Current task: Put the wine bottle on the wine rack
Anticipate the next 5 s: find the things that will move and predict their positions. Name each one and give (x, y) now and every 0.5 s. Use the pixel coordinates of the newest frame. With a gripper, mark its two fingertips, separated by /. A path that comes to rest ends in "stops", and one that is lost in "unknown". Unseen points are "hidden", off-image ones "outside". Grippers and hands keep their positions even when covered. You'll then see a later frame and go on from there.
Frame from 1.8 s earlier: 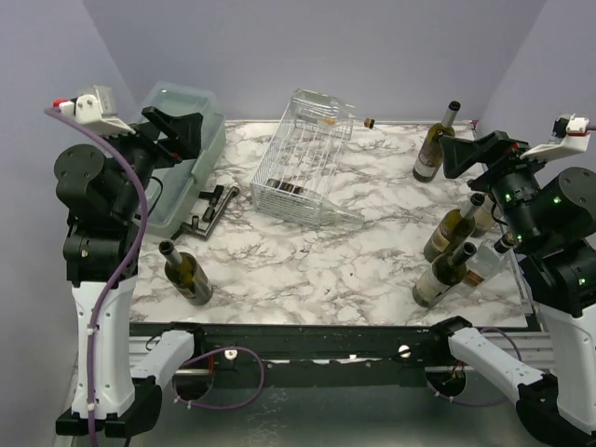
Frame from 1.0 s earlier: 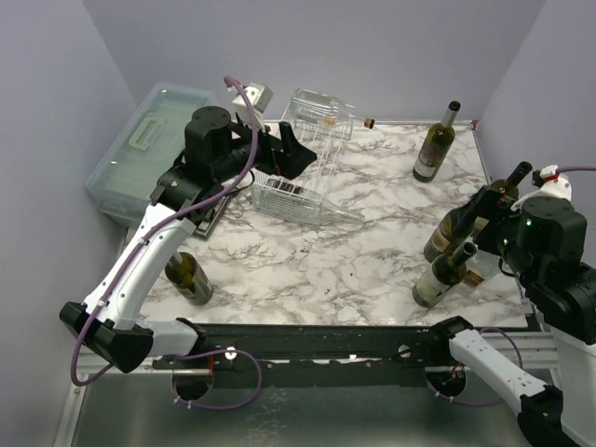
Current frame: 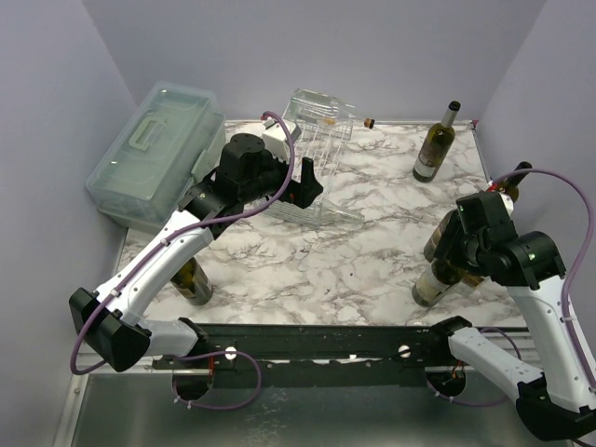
green wine bottle with white label: (442, 277) (438, 271) (429, 254) (408, 207) (385, 182) (374, 181) (368, 178) (364, 177) (366, 169) (367, 167) (369, 176)
clear bottle with cork stopper: (328, 111) (328, 111) (328, 111) (328, 111) (328, 111) (328, 111) (328, 111) (328, 111) (327, 109) (321, 106) (318, 104)
robot's left gripper: (294, 174)/(323, 188) (293, 175)/(322, 189) (292, 176)/(322, 189) (282, 175)/(314, 187) (275, 175)/(308, 186) (274, 174)/(307, 185) (277, 179)/(310, 189) (282, 186)/(313, 195) (285, 193)/(314, 202) (282, 192)/(312, 200) (278, 188)/(308, 196)
robot's right gripper: (439, 250)/(464, 260) (449, 253)/(460, 257) (441, 236)/(452, 240) (419, 188)/(429, 191) (397, 162)/(407, 165) (394, 159)/(401, 164) (393, 166)/(399, 172) (395, 168)/(398, 175) (392, 168)/(395, 175) (391, 165)/(394, 172) (391, 184)/(396, 191)

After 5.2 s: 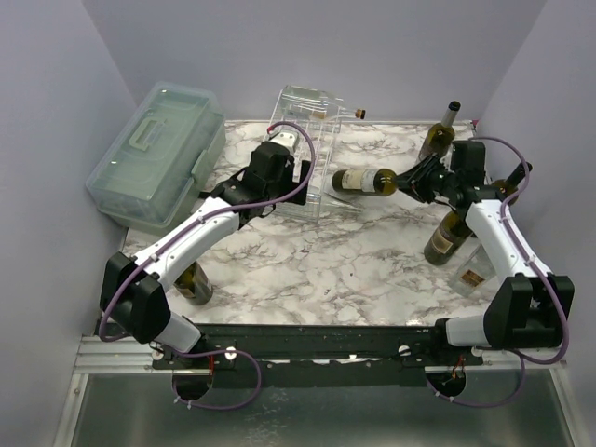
green wine bottle with white label: (371, 182) (373, 151) (346, 133) (330, 124) (318, 120) (314, 126) (317, 128) stops
robot's left gripper: (273, 181)/(304, 188) (270, 179)/(302, 186) (267, 177)/(300, 183) (256, 170)/(290, 176) (255, 169)/(289, 176) (252, 167)/(286, 173) (252, 168)/(286, 173) (254, 168)/(288, 174) stops
robot's right gripper: (395, 180)/(400, 186) (400, 150)/(404, 157) (381, 128)/(383, 134) (353, 125)/(354, 132) (346, 123)/(348, 130) (342, 127)/(344, 134) (341, 125)/(346, 137) (342, 128)/(350, 145) (342, 130)/(353, 149) (343, 129)/(354, 147) (347, 139)/(362, 159)

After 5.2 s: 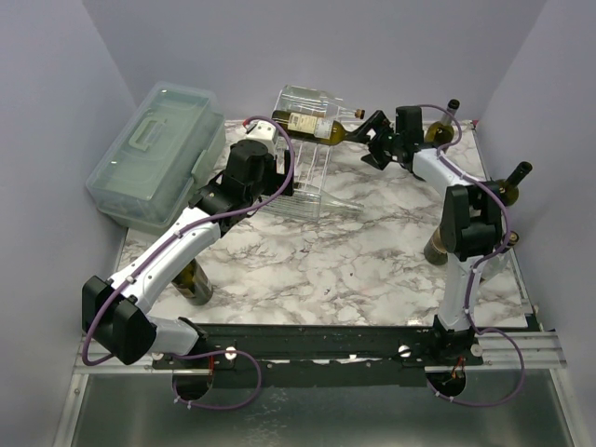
green wine bottle with brown label: (453, 231) (453, 231) (453, 231) (453, 231) (453, 231) (453, 231) (453, 231) (447, 231) (429, 226) (388, 214) (351, 191)
robot's right gripper: (347, 139)/(362, 158) (343, 143)/(361, 161) (350, 135)/(374, 146) (404, 149)/(439, 152) (453, 173)/(495, 187) (453, 200)/(488, 212) (457, 201)/(486, 212) (463, 204)/(473, 208) (445, 197)/(455, 200) (414, 190)/(422, 194) (381, 162)/(386, 168)

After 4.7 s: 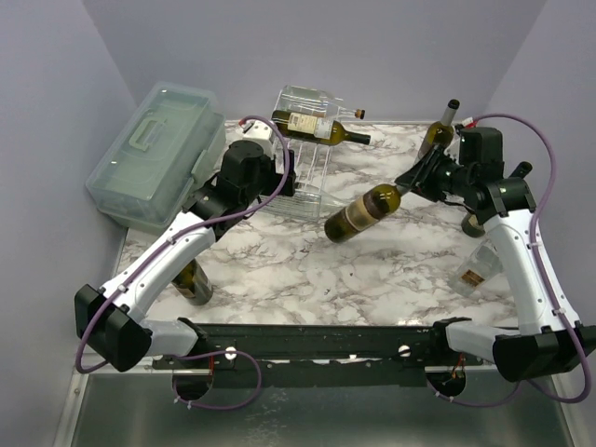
green wine bottle with brown label: (369, 210) (340, 178) (322, 152) (313, 150) stops
robot's left gripper: (261, 169)/(295, 175) (249, 165)/(285, 169) (246, 164)/(282, 168) (246, 164)/(282, 168) (246, 165)/(282, 169) (248, 165)/(284, 170) (249, 166)/(285, 170) stops
robot's right gripper: (399, 181)/(406, 185) (373, 157)/(377, 164) (365, 140)/(366, 148) (352, 139)/(352, 147) (347, 145)/(346, 152) (345, 151)/(344, 159) (343, 151)/(342, 161) (342, 147)/(342, 172) (347, 160)/(353, 186) (379, 156)/(395, 176) (428, 157)/(460, 171)

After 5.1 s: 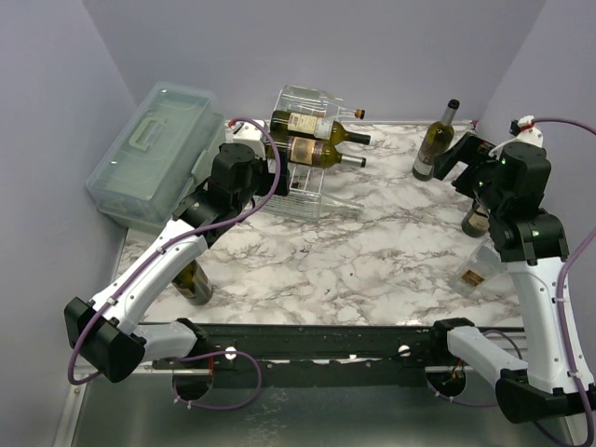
square clear bottle with black cap: (481, 266) (481, 266) (481, 266) (481, 266) (481, 266) (480, 265) (474, 260) (431, 245) (382, 227) (351, 204) (336, 178)
robot's right gripper: (439, 157)/(471, 173) (477, 184)/(513, 207) (498, 204)/(530, 232) (496, 219)/(527, 246) (492, 224)/(521, 249) (494, 227)/(514, 243) (496, 230)/(505, 236) (456, 208)/(465, 213) (414, 196)/(422, 201) (391, 175)/(395, 180) (383, 156)/(385, 163)

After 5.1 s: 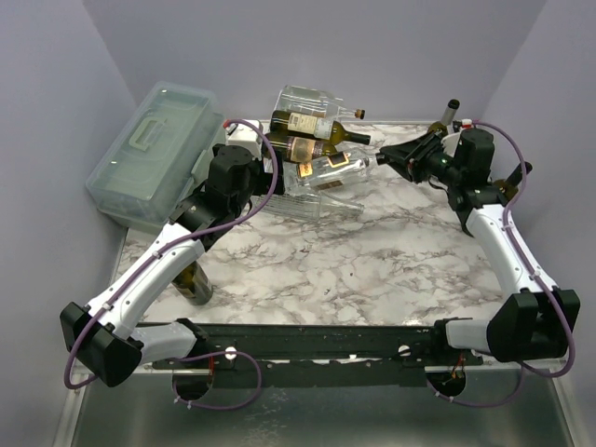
square clear bottle with black cap: (332, 170) (321, 163) (308, 164) (302, 171) (302, 176) stops
robot's right gripper: (383, 150)/(385, 157) (373, 151)/(374, 158) (350, 155)/(351, 161) (342, 163)/(343, 169) (342, 173)/(342, 180) (341, 172)/(340, 187) (343, 172)/(346, 197) (359, 190)/(375, 210) (395, 153)/(427, 167) (408, 107)/(445, 119) (438, 95)/(474, 108)

